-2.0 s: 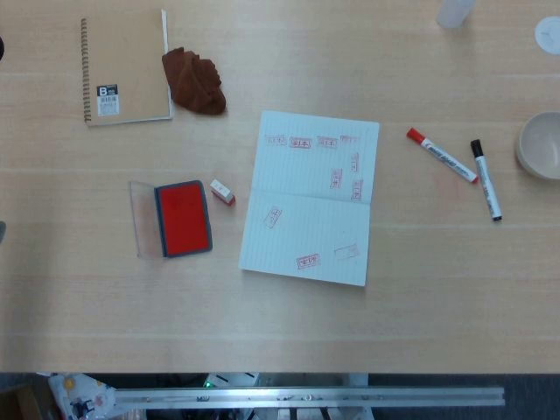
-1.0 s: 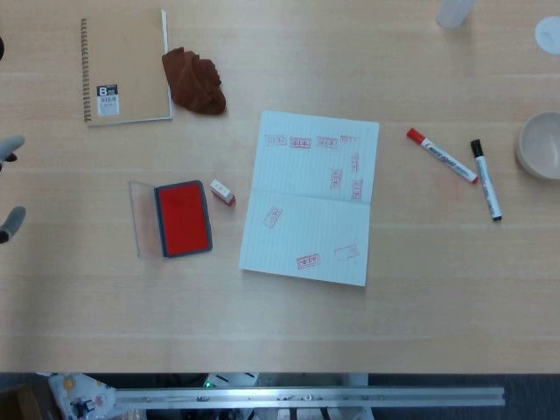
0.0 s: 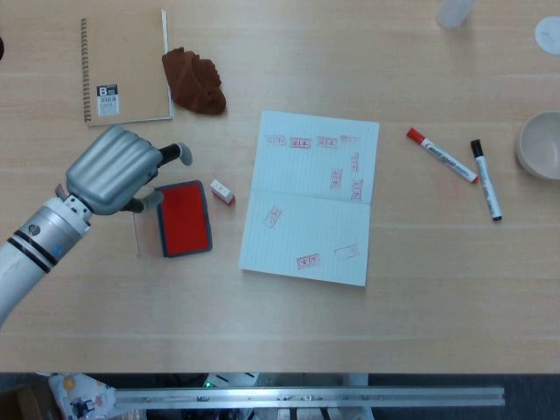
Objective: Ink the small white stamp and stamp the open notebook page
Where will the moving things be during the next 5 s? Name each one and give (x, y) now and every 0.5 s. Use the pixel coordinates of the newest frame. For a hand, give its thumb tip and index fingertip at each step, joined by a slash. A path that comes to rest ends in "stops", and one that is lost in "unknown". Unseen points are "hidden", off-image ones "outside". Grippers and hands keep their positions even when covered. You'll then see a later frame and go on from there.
five-fingered robot hand: (161, 195)/(188, 162) (182, 196)/(207, 169) (198, 197)/(225, 175) (210, 195)/(233, 176) (210, 197)/(231, 178) (212, 199)/(232, 185) (215, 199)/(234, 186) (220, 201)/(239, 190) (220, 198)/(238, 190) (220, 197)/(236, 189) (217, 191)/(235, 183)

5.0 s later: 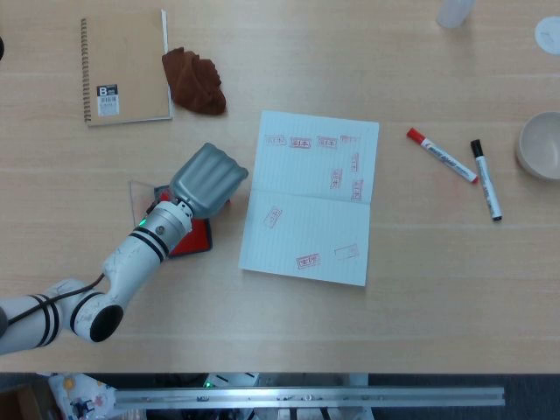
five-fingered robot hand: (217, 191)/(235, 183) (219, 192)/(237, 185) (208, 182)/(226, 174) (175, 198)/(193, 188) (179, 210)/(198, 200) (179, 209)/(198, 200) (179, 207)/(197, 198) (181, 210)/(199, 201) (185, 209)/(204, 200) (187, 207)/(206, 198) (188, 203)/(207, 194)

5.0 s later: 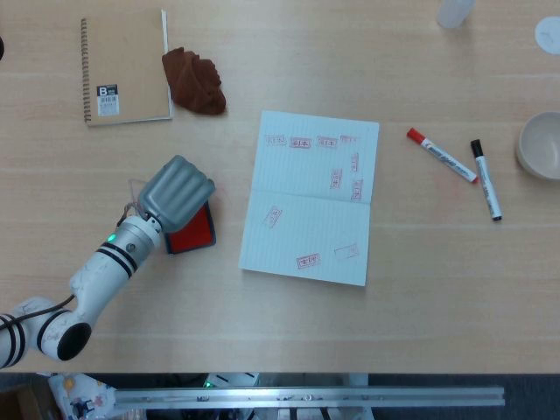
five-fingered robot hand: (188, 203)/(207, 194) (190, 204)/(208, 197) (190, 202)/(208, 194) (200, 204)/(218, 194) (228, 222)/(248, 212) (256, 248)/(276, 240) (258, 250)/(279, 243) (257, 250)/(277, 245) (257, 249)/(277, 245) (255, 244)/(275, 238) (248, 232)/(268, 224)

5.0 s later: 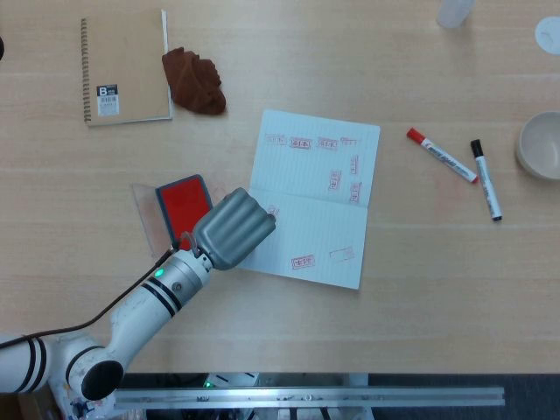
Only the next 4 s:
five-fingered robot hand: (248, 232)/(268, 224) (237, 212)/(257, 203) (234, 195)/(254, 186) (225, 183)/(244, 174) (220, 184)/(245, 168) (202, 184)/(234, 151) (122, 174)/(145, 119) (57, 178)/(66, 118) outside

